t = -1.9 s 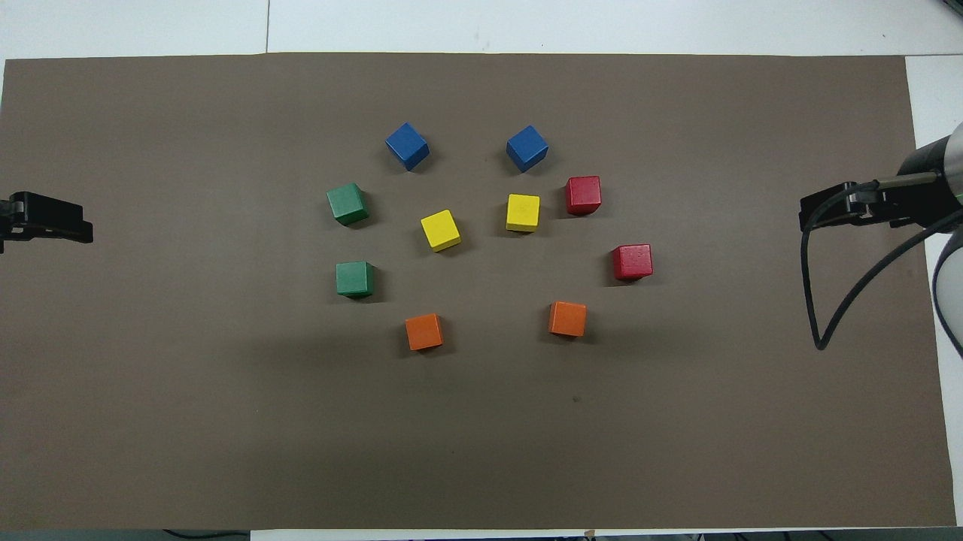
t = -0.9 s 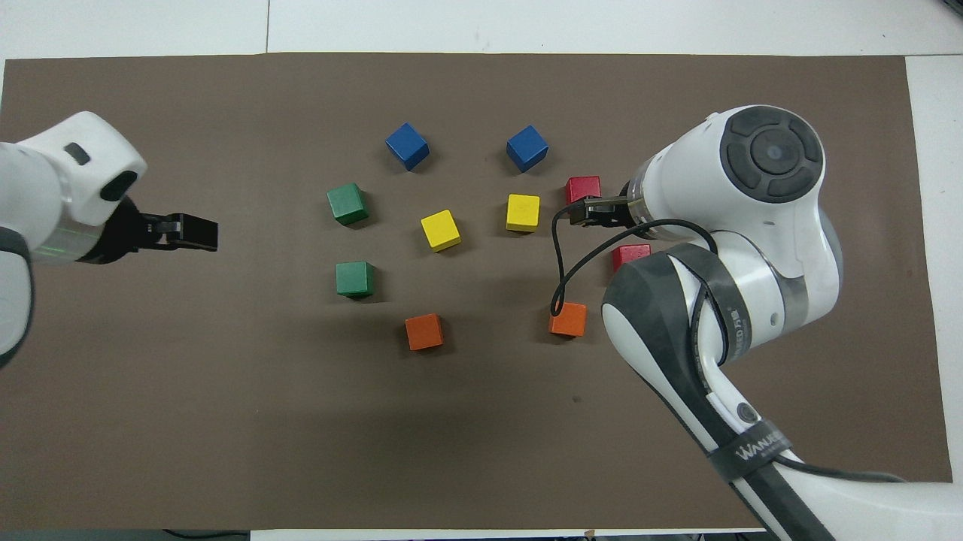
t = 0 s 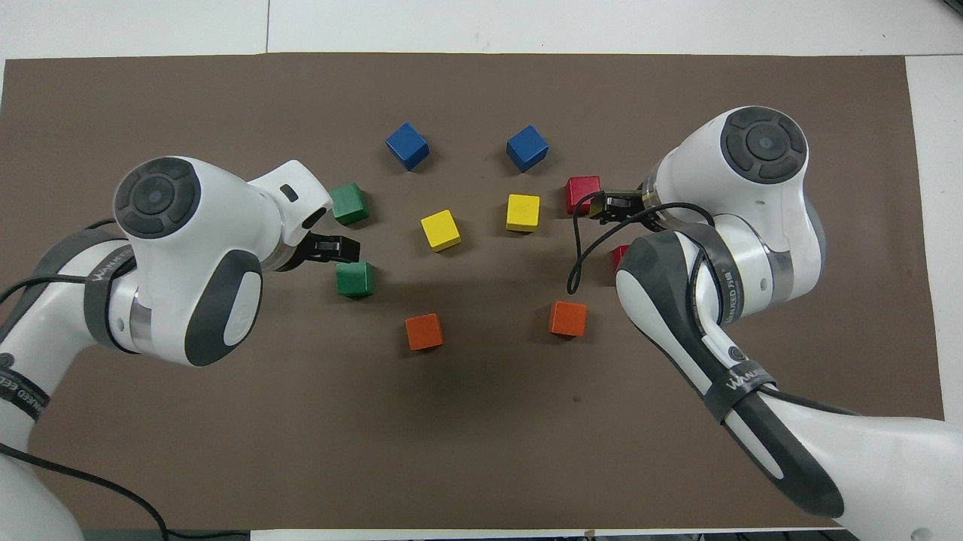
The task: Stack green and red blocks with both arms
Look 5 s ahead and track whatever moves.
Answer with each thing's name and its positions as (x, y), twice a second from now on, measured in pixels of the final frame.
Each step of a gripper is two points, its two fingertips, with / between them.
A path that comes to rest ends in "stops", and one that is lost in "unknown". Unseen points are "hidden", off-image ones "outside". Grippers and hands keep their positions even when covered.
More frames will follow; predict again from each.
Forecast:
green block: (355, 280) (355, 280) (355, 280) (355, 280) (325, 271) (186, 253) (125, 268) (125, 275) stops
red block: (632, 261) hidden (632, 261) (632, 261) (632, 261) (632, 261) (632, 261) (646, 253) (723, 223) (794, 212) (792, 227)
robot's left gripper: (358, 254)/(302, 251) (379, 265)/(326, 260) (378, 269)/(327, 266) (375, 273)/(333, 272) (352, 262)/(322, 264) (201, 240)/(168, 243) (132, 265)/(101, 266) (141, 271)/(111, 271) (142, 269)/(112, 270) (145, 268)/(105, 269) (130, 248)/(75, 247)
robot's right gripper: (661, 226)/(605, 219) (650, 230)/(597, 222) (650, 235)/(598, 227) (668, 234)/(615, 227) (662, 236)/(609, 235) (663, 244)/(611, 250) (666, 262)/(615, 268) (660, 262)/(627, 266) (791, 198)/(757, 204) (821, 219)/(788, 225) (812, 229)/(781, 234)

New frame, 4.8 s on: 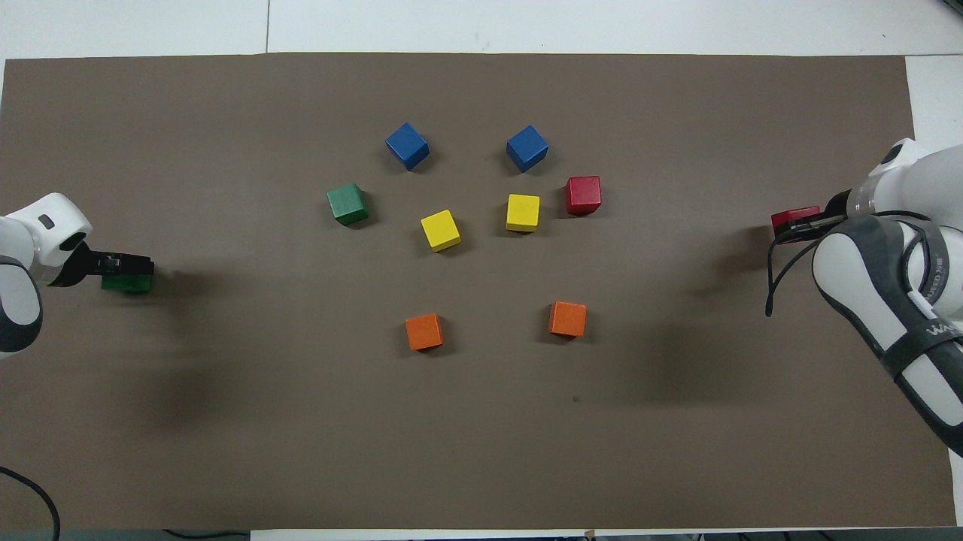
green block: (348, 204) (348, 204) (348, 204) (348, 204) (348, 204) (348, 205) (347, 205) (317, 190) (203, 196) (104, 226) (90, 248)
robot's left gripper: (147, 266)/(94, 266) (149, 211)/(90, 214) (285, 179)/(226, 197) (348, 173)/(296, 195) (359, 175)/(310, 196) (369, 189)/(321, 209) (366, 199)/(331, 210) (340, 189)/(311, 198) (195, 192)/(160, 196) (99, 236)/(65, 234) (111, 253)/(78, 252)
robot's right gripper: (815, 228)/(783, 233) (806, 232)/(775, 237) (800, 232)/(770, 237) (800, 237)/(770, 242) (830, 220)/(776, 230) (838, 170)/(771, 185) (694, 166)/(627, 171) (638, 172)/(577, 169) (624, 167)/(569, 163) (617, 179)/(567, 175) (612, 190)/(565, 186)

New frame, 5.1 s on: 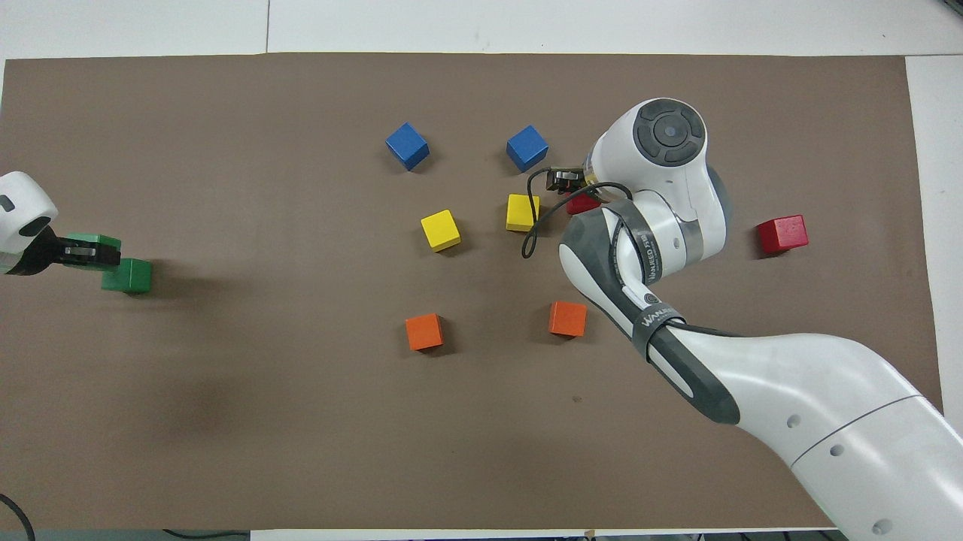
red block: (584, 194) (584, 194) (608, 188) (667, 172) (749, 184) (798, 203) (812, 203) (806, 205) (803, 215) (801, 226) (801, 227)
robot's left gripper: (111, 256)/(78, 254) (117, 258)/(85, 258) (119, 260)/(87, 260) (122, 264)/(91, 264) (125, 264)/(85, 264) (101, 243)/(42, 243) (64, 232)/outside (67, 230)/outside (67, 243)/outside (75, 242)/outside (73, 236)/outside
robot's right gripper: (612, 191)/(564, 187) (608, 198)/(564, 195) (605, 197)/(575, 195) (689, 172)/(653, 176) (792, 202)/(754, 208) (830, 211)/(793, 217) (828, 203)/(794, 208) (823, 208)/(790, 212) (819, 223)/(786, 227) stops

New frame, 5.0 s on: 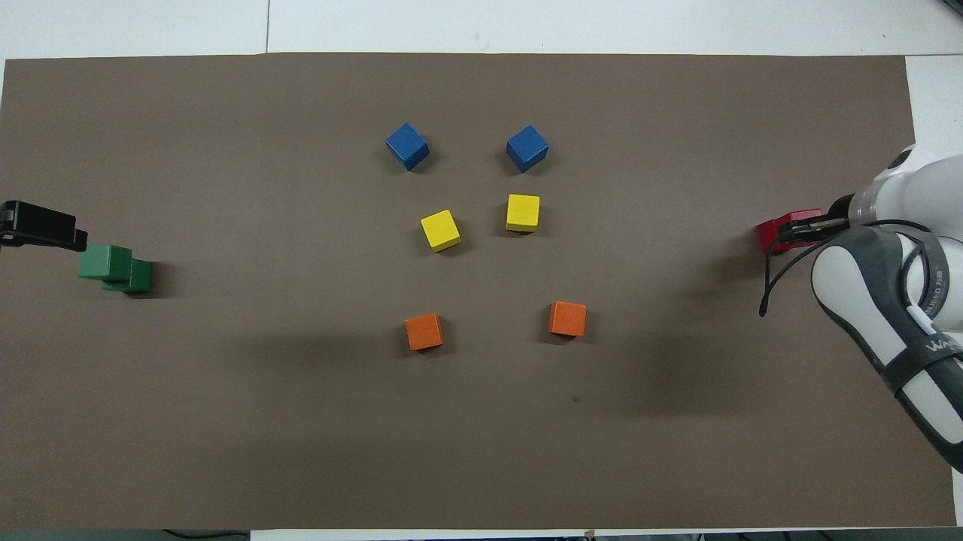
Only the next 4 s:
robot's right gripper: (818, 231)/(786, 234) (818, 225)/(785, 230) (819, 225)/(785, 231) (836, 218)/(779, 228) (893, 187)/(820, 205) (894, 214)/(813, 229) (858, 216)/(778, 230) (851, 215)/(772, 228) (874, 210)/(792, 221)

